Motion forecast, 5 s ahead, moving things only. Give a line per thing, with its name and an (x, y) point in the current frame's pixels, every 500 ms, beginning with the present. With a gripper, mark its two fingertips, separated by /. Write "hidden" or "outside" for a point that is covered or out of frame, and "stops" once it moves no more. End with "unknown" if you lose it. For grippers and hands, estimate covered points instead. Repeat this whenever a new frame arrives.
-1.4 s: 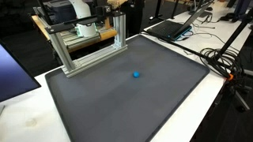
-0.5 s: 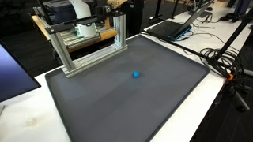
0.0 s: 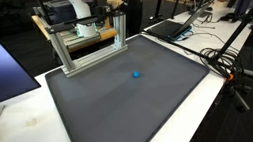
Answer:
gripper: (128, 10)/(138, 7) (121, 4)/(134, 1) (110, 1)/outside (100, 3)/(116, 2) (100, 3)/(115, 2) (96, 8)/(110, 7) (95, 8)/(108, 6) (96, 7)/(109, 5) (96, 7)/(109, 5) (98, 7)/(111, 5) (101, 7)/(114, 5)

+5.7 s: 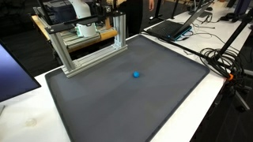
wooden roller: (108, 30) (108, 30) (108, 30) (108, 30) (108, 30) (108, 30) (109, 30) (114, 30) (125, 30) (132, 36) (133, 50)
gripper: (101, 11)/(114, 9) (99, 12)/(113, 10) (98, 12)/(111, 11) (98, 12)/(111, 10) (101, 13)/(110, 12) (103, 14)/(109, 13) (103, 14)/(110, 13) (109, 13)/(116, 12) (121, 9)/(128, 9) (131, 17)/(138, 16) (129, 34)/(138, 32)

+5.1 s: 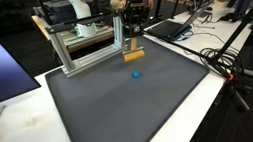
blue dough ball: (136, 75) (136, 75) (136, 75) (136, 75) (136, 75) (136, 75) (135, 75) (137, 76) (138, 77) (140, 78) (143, 80)
wooden roller: (134, 51) (134, 52) (135, 57) (137, 62) (138, 66) (137, 67) (134, 66) (136, 67) (137, 67) (140, 68) (142, 70)
gripper: (129, 34)/(138, 32) (130, 34)/(138, 33) (132, 42)/(139, 40) (135, 47)/(142, 45) (136, 52)/(143, 50) (135, 54)/(142, 52) (131, 53)/(139, 52) (133, 54)/(141, 52) (136, 52)/(144, 51) (138, 53)/(146, 51) (139, 55)/(147, 53)

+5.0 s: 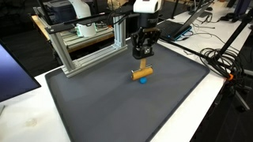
wooden roller: (142, 70) (146, 71) (146, 73) (145, 73) (141, 71) (139, 71) (137, 68) (145, 71) (146, 75) stops
gripper: (139, 55)/(147, 53) (143, 56)/(150, 54) (143, 58)/(150, 56) (142, 59)/(150, 57) (139, 58)/(146, 57) (137, 58)/(145, 56) (136, 54)/(144, 52) (144, 55)/(151, 54) (143, 60)/(151, 58) stops

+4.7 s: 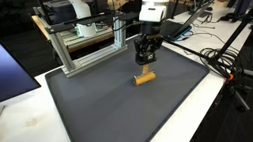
wooden roller: (145, 75) (142, 73) (139, 71) (137, 69) (140, 63) (142, 61) (142, 61) (142, 68) (143, 75) stops
gripper: (142, 61)/(150, 59) (140, 59)/(148, 57) (137, 58)/(145, 57) (135, 56)/(142, 54) (140, 46)/(146, 43) (143, 40)/(146, 36) (145, 41)/(146, 37) (144, 48)/(144, 43) (146, 61)/(144, 56) (147, 63)/(144, 58) (148, 62)/(145, 57)

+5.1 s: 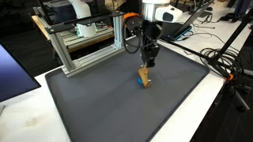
wooden roller: (145, 76) (145, 76) (144, 76) (144, 77) (143, 77) (141, 77) (140, 77) (140, 77) (140, 76) (141, 76) (142, 75)
gripper: (148, 62)/(146, 57) (149, 62)/(146, 57) (148, 63)/(145, 58) (147, 63)/(144, 58) (146, 63)/(143, 58) (145, 64)/(142, 58) (144, 64)/(141, 59) (144, 64)/(141, 58) (145, 63)/(142, 58) (146, 62)/(143, 57) (148, 62)/(144, 57)

